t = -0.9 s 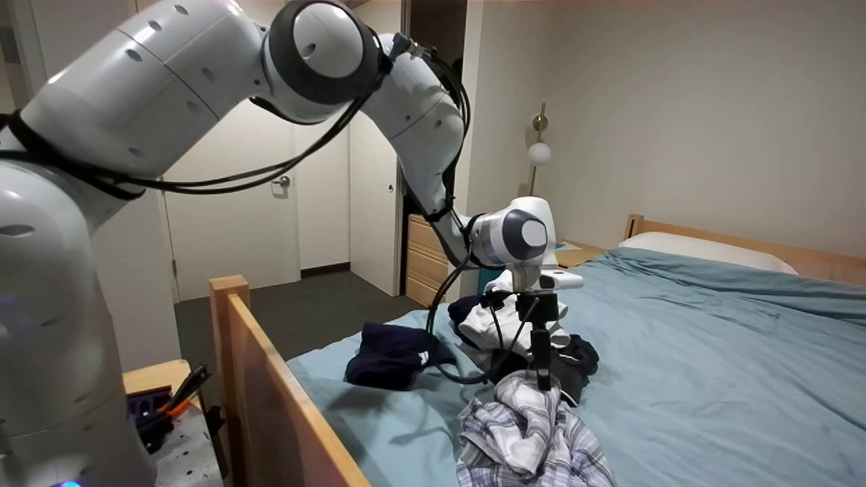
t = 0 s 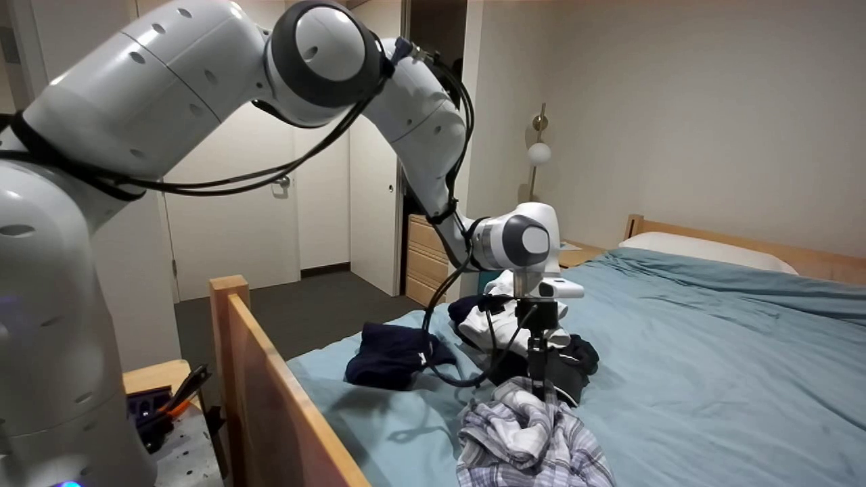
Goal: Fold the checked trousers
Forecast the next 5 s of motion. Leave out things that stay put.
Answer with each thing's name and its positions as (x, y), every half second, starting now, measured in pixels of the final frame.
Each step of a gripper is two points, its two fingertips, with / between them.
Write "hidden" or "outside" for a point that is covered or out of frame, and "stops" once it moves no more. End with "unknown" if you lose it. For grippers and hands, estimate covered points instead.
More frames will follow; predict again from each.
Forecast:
checked trousers: (532, 444) (533, 450) (536, 460) (541, 467) (547, 471) (549, 471) stops
gripper: (539, 400)/(540, 395) (562, 422)/(563, 421) (591, 481)/(592, 480) outside outside outside outside outside/(678, 486) outside/(737, 454) (587, 317)/(607, 292) (552, 280)/(561, 261)

